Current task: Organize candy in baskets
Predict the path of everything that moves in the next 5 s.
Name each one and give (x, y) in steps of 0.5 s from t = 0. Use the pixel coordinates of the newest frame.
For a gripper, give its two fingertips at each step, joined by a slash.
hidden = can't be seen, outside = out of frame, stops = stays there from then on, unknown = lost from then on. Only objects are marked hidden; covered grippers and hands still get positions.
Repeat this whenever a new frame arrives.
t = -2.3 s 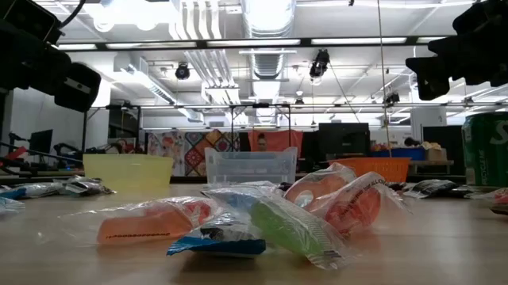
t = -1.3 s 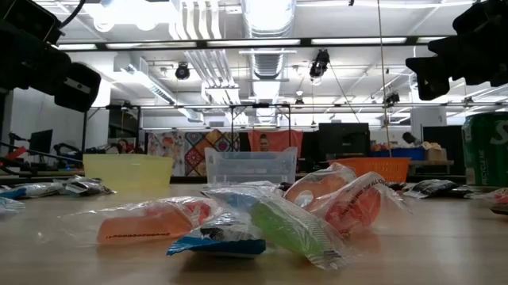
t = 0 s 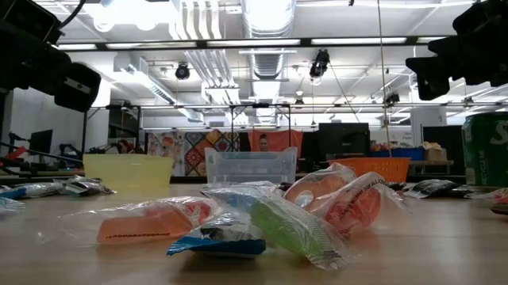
robot's left gripper: (58, 61)/(40, 52) (58, 61)/(40, 52) (73, 57)/(58, 49) (120, 5)/outside (158, 10)/outside (208, 31)/(205, 21) (208, 43)/(206, 34) (208, 44)/(206, 35) (208, 44)/(206, 35) (208, 45)/(206, 36) (205, 43)/(202, 32)
robot's right gripper: (428, 66)/(408, 79) (428, 66)/(408, 79) (428, 66)/(408, 79) (404, 43)/(393, 61) (390, 59)/(386, 75) (380, 75)/(377, 90) (363, 72)/(360, 86) (345, 98)/(345, 108) (353, 119)/(351, 126) (403, 134)/(395, 139) (394, 144)/(387, 142)

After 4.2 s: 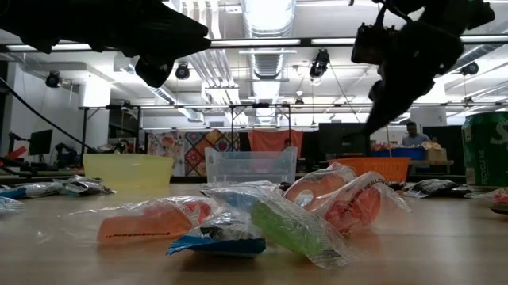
dark wrapped candy bar: (392, 188) (392, 188) (392, 188) (391, 188) (382, 180) (345, 141) (292, 113) (264, 133) (255, 162) (254, 175) (254, 176)
robot's left gripper: (208, 44)/(206, 35) (207, 45)/(205, 36) (205, 43)/(202, 32) (205, 42)/(202, 32) (205, 42)/(202, 32) (193, 7)/outside outside outside outside (179, 58)/(177, 48) (107, 139)/(110, 136)
robot's right gripper: (374, 130)/(369, 136) (415, 136)/(404, 141) (378, 159)/(374, 155) (379, 190)/(378, 183) (379, 190)/(379, 190) (341, 128)/(341, 128) (288, 104)/(288, 104) (263, 132)/(263, 132) (256, 151)/(258, 151) (256, 127)/(260, 129) (265, 76)/(265, 82)

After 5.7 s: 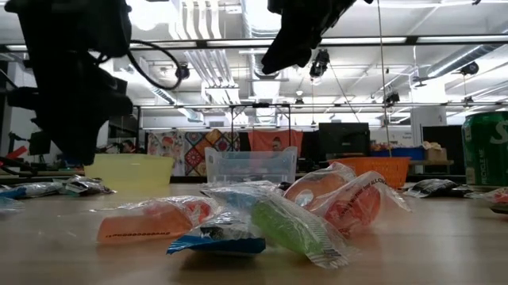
teal gummy in clear wrapper: (68, 188) (68, 188) (68, 188) (71, 177) (108, 126) (128, 100) (127, 116) hidden hidden hidden hidden
robot's left gripper: (75, 161)/(86, 164) (77, 175)/(86, 179) (74, 184)/(80, 186) (77, 182)/(77, 182) (118, 113)/(118, 113) (125, 89)/(125, 89) (132, 110)/(132, 110) (132, 128)/(136, 131) (160, 105)/(164, 106) (190, 49)/(191, 44) (195, 70)/(196, 67)
robot's right gripper: (265, 64)/(265, 71) (265, 62)/(265, 70) (267, 66)/(267, 74) (268, 66)/(267, 74) (288, 81)/(287, 89) (332, 96)/(329, 104) (367, 68)/(363, 80) (390, 39)/(385, 57) (435, 92)/(433, 102) (474, 152)/(457, 148) (506, 147)/(484, 153)

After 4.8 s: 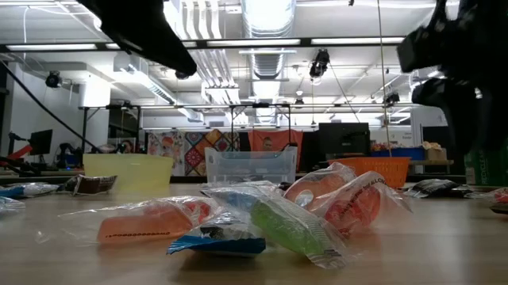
red gummy in clear wrapper: (500, 196) (500, 197) (500, 198) (488, 195) (374, 117) (288, 22) (273, 3) (271, 3) (201, 60) (161, 117) (142, 139)
robot's left gripper: (192, 72)/(192, 70) (196, 69)/(196, 66) (196, 69)/(197, 65) (197, 68)/(198, 64) (220, 42)/(221, 35) (241, 11)/outside (257, 9)/outside (262, 1)/outside (202, 61)/(202, 61) (152, 123)/(152, 123) (137, 140)/(137, 140)
robot's right gripper: (496, 150)/(469, 153) (506, 147)/(495, 154) outside (496, 197)/(496, 196) (381, 118)/(381, 118) outside outside outside (282, 8)/(286, 24) (293, 36)/(297, 49) (293, 46)/(297, 57)

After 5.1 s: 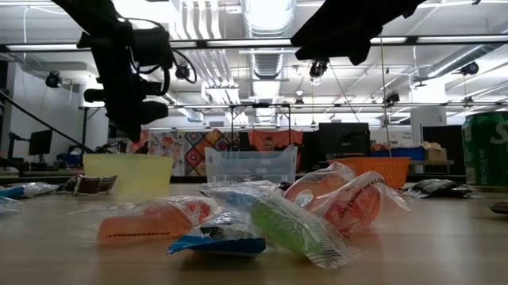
red gummy in clear wrapper: (139, 142) (133, 153) hidden hidden hidden hidden hidden hidden hidden hidden hidden
white and blue Hershey's bar: (226, 192) (226, 192) (226, 192) (226, 192) (225, 192) (222, 192) (220, 192) (223, 170) (231, 134) (236, 107) (235, 114)
robot's left gripper: (134, 140)/(134, 141) (131, 146)/(138, 149) (177, 122)/(181, 117) (193, 133)/(203, 124) (209, 170)/(225, 162) (204, 192)/(220, 188) (209, 192)/(211, 191) (203, 159)/(203, 159) (230, 95)/(230, 95) (228, 105)/(228, 105) (228, 115)/(228, 115)
robot's right gripper: (293, 46)/(297, 57) (293, 47)/(297, 58) (301, 75)/(306, 84) (301, 82)/(306, 90) (301, 82)/(306, 91) (301, 82)/(306, 91) (301, 82)/(306, 90) (304, 88)/(308, 94) (276, 106)/(273, 98) (256, 136)/(253, 124) (253, 128)/(252, 124)

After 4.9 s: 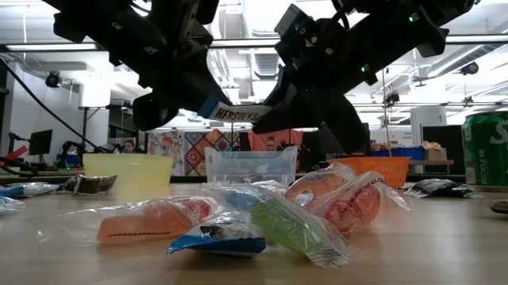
brown wrapped candy bar: (94, 185) (94, 185) (94, 185) (94, 185) (94, 185) (94, 185) (94, 185) (94, 185) (118, 149) (157, 88) (197, 26)
white and blue Hershey's bar: (235, 113) (234, 116) (246, 109) hidden hidden hidden hidden hidden hidden hidden hidden
robot's left gripper: (228, 115)/(228, 115) (228, 117)/(229, 114) (198, 118)/(204, 110) (199, 68)/(202, 59) (200, 77)/(203, 69) (165, 113)/(169, 107) (106, 155)/(112, 155) (92, 179)/(99, 182) (96, 180)/(97, 180) (162, 76)/(162, 76) (204, 17)/(204, 17)
robot's right gripper: (254, 128)/(252, 124) (254, 127)/(254, 126) (268, 120)/(268, 120) (376, 132)/(376, 132) (374, 137)/(379, 135) (355, 134)/(361, 133) (347, 129)/(352, 129) (345, 128)/(351, 129) (343, 127)/(349, 127) (305, 93)/(307, 96) (294, 54)/(292, 62)

